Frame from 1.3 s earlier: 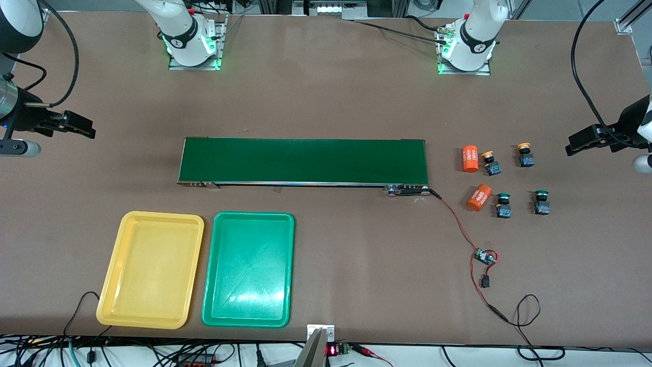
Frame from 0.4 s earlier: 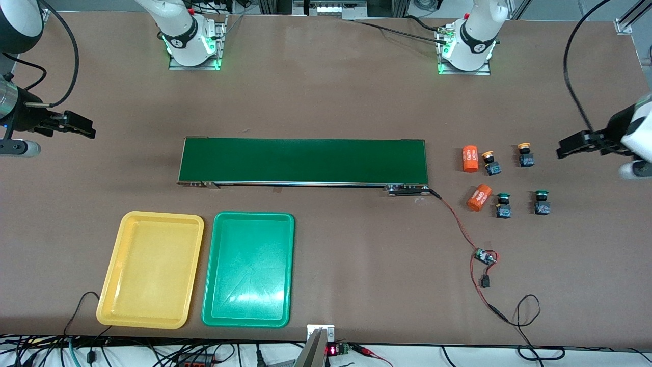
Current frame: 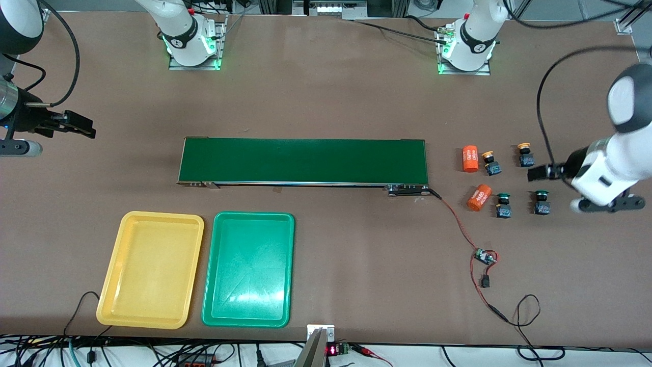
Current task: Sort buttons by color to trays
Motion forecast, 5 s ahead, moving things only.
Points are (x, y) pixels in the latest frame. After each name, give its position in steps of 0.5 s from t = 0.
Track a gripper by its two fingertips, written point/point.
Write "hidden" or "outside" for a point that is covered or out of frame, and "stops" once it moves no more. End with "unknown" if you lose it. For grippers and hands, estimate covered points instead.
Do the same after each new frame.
orange cylinder: (479, 197) (479, 197) (479, 197) (479, 197) (479, 197) (479, 197) (475, 191) hidden hidden hidden (402, 164)
robot's left gripper: (530, 178)/(564, 176) (509, 196)/(539, 196) (494, 190)/(521, 200) (477, 190)/(500, 205) (473, 194)/(495, 210) (467, 193)/(485, 206) (470, 194)/(481, 202) (443, 169)/(451, 182) (412, 154)/(415, 169) (409, 157)/(410, 171) (408, 156)/(408, 178)

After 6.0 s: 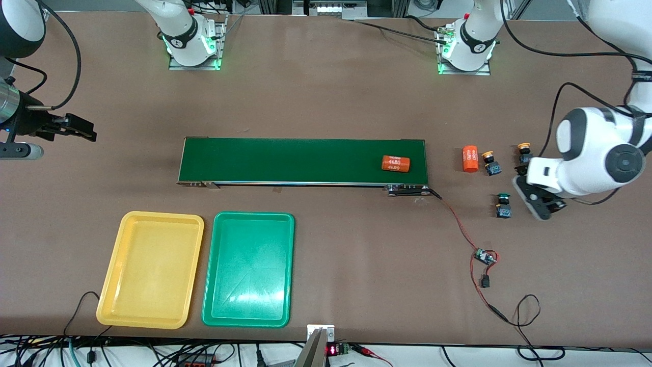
orange cylinder: (395, 163) (390, 163) (384, 163) (378, 163) (372, 163) (366, 163) (360, 163) (353, 163) (347, 163) (341, 163) (335, 163)
yellow-capped push button: (491, 163) (491, 163) (491, 163) (491, 163) (491, 163) (491, 163) (491, 163) (494, 164) (492, 172) (463, 175) (431, 171)
robot's left gripper: (516, 179)/(534, 203) (513, 171)/(538, 182) (503, 172)/(529, 176) (494, 170)/(519, 173) (485, 168)/(510, 172) (483, 167)/(507, 171) (483, 167)/(501, 169) (488, 169)/(498, 170) (496, 180)/(508, 182) (449, 180)/(462, 182) (419, 175)/(431, 177)

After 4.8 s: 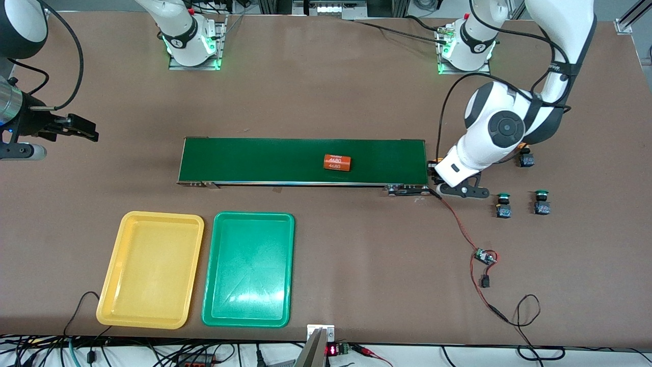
orange cylinder: (337, 163) (331, 163) (325, 162) (319, 162) (313, 162) (307, 162) (300, 162) (294, 162) (288, 162) (282, 162) (276, 162)
yellow-capped push button: (437, 172) (423, 169) (408, 166) (397, 164) (392, 164) (386, 164) (380, 164) (374, 164) (368, 164) (362, 164) (356, 164)
green-capped push button: (503, 205) (503, 205) (503, 205) (503, 205) (503, 205) (503, 205) (505, 204) (509, 202) (483, 183) (441, 163) (414, 162)
robot's left gripper: (432, 177)/(444, 178) (404, 171)/(415, 172) (396, 173)/(416, 174) (467, 195)/(494, 190) (493, 196)/(519, 196) (491, 202)/(516, 206) (493, 205)/(514, 209) (502, 204)/(513, 206) (479, 178)/(491, 180) (434, 163)/(446, 164) (407, 162)/(419, 164)
robot's right gripper: (57, 138)/(95, 138) (57, 138)/(96, 138) (57, 138)/(96, 138) (58, 138)/(96, 138) (58, 138)/(96, 138) (59, 138)/(97, 139) (64, 143)/(101, 143) (72, 145)/(108, 144) (119, 140)/(156, 140) (142, 139)/(178, 138) (129, 133)/(165, 132)

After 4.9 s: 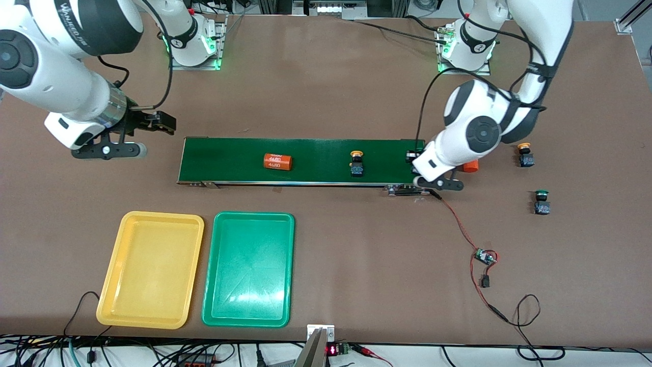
orange cylinder: (277, 162) (271, 162) (265, 162) (259, 161) (253, 161) (246, 161) (240, 161) (233, 161) (226, 161) (220, 161) (213, 161)
yellow-capped push button: (357, 164) (351, 164) (344, 164) (338, 163) (332, 163) (325, 163) (319, 163) (313, 163) (303, 164) (291, 168) (265, 177)
green-capped push button: (416, 161) (401, 165) (397, 165) (393, 165) (389, 165) (383, 165) (376, 165) (370, 165) (363, 165) (356, 165) (350, 165)
robot's left gripper: (410, 162)/(422, 164) (397, 166)/(409, 168) (393, 166)/(405, 167) (415, 173)/(443, 172) (446, 168)/(473, 164) (465, 170)/(491, 170) (463, 166)/(489, 168) (462, 161)/(487, 163) (464, 158)/(477, 160) (463, 161)/(476, 164) (455, 164)/(466, 175)
robot's right gripper: (132, 132)/(169, 132) (109, 134)/(145, 133) (152, 124)/(186, 123) (206, 125)/(238, 125) (235, 138)/(264, 140) (263, 147)/(292, 147) (284, 151)/(312, 152) (288, 159)/(315, 160) (289, 161)/(315, 161) (289, 178)/(300, 178) (258, 189)/(271, 189)

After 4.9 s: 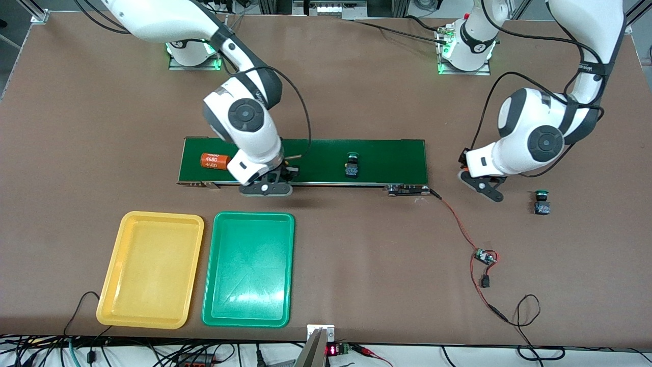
orange cylinder: (215, 161) (209, 161) (202, 161) (196, 162) (189, 163) (181, 165) (173, 166) hidden (154, 164) stops
orange cylinder: (472, 161) hidden (421, 161) (407, 159) (398, 158) (393, 158) (382, 158) (375, 157) (368, 157) (362, 157) (356, 157)
yellow-capped push button: (282, 171) (214, 195) (153, 208) (151, 220) (150, 229) stops
green-capped push button: (351, 165) (344, 165) (338, 165) (332, 165) (325, 165) (319, 165) (312, 165) (304, 165) (297, 165) (291, 165) (285, 165)
robot's left gripper: (462, 166)/(475, 175) (441, 161)/(448, 174) (419, 156)/(423, 171) (407, 156)/(410, 170) (399, 151)/(401, 169) (400, 147)/(403, 174) (462, 172)/(472, 200) (519, 177)/(540, 199) (521, 166)/(546, 170) (522, 155)/(546, 155) (515, 148)/(537, 148)
robot's right gripper: (271, 185)/(284, 185) (209, 205)/(222, 205) (144, 219)/(159, 219) (144, 232)/(157, 231) (142, 239)/(155, 238) (144, 240)/(157, 239) (138, 237)/(168, 236) (190, 207)/(218, 209) (241, 180)/(269, 185) (259, 171)/(286, 176) (262, 168)/(289, 173)

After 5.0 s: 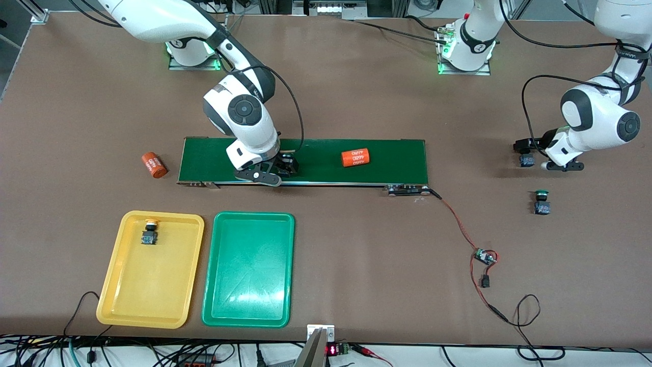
orange cylinder: (356, 157) (349, 157) (343, 158) (337, 157) (330, 157) (323, 157) (318, 157) (312, 157) (306, 157) (299, 157) (293, 157)
yellow-capped push button: (526, 155) (515, 160) (504, 165) (480, 167) (435, 162) (414, 161) (407, 161) (401, 161) (395, 161) (389, 161) (383, 161)
green-capped push button: (285, 165) (277, 171) (268, 178) (255, 188) (236, 226) (235, 243) (236, 248) stops
robot's left gripper: (515, 148)/(537, 148) (518, 148)/(528, 148) (521, 154)/(532, 156) (471, 159)/(483, 160) (429, 157)/(441, 157) (407, 153)/(419, 153) (394, 151)/(416, 153) (427, 150)/(454, 149) (495, 168)/(525, 167) (517, 184)/(546, 185) (525, 189)/(552, 194)
robot's right gripper: (262, 168)/(289, 173) (267, 167)/(289, 171) (269, 172)/(281, 174) (246, 196)/(259, 197) (226, 234)/(240, 234) (226, 252)/(238, 252) (229, 257)/(244, 257) (218, 259)/(245, 258) (203, 246)/(232, 246) (212, 214)/(243, 215) (198, 191)/(231, 195)

